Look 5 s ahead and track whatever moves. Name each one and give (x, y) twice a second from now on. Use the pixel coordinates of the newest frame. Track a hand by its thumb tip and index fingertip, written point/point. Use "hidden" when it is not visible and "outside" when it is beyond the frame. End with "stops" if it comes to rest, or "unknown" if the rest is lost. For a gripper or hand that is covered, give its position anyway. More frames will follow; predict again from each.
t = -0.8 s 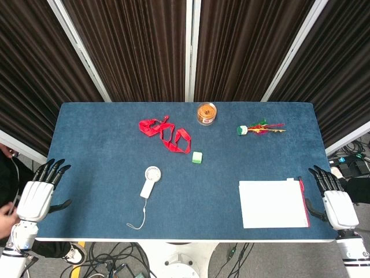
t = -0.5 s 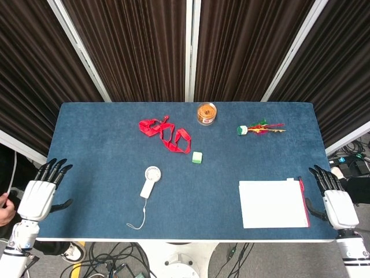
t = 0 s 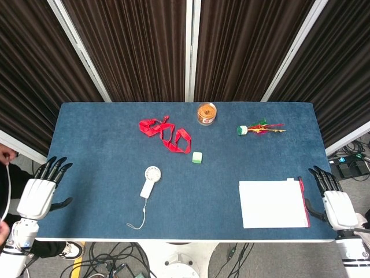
left robot hand: (72, 199)/(72, 164) (83, 201)/(87, 172) (98, 204)/(107, 180) (125, 211)/(138, 191) (131, 206)/(145, 186) (135, 202)/(148, 183) (136, 201)/(149, 182) (137, 201)/(150, 182) (137, 201)/(150, 182) (137, 202)/(150, 183) (131, 196)/(143, 177)

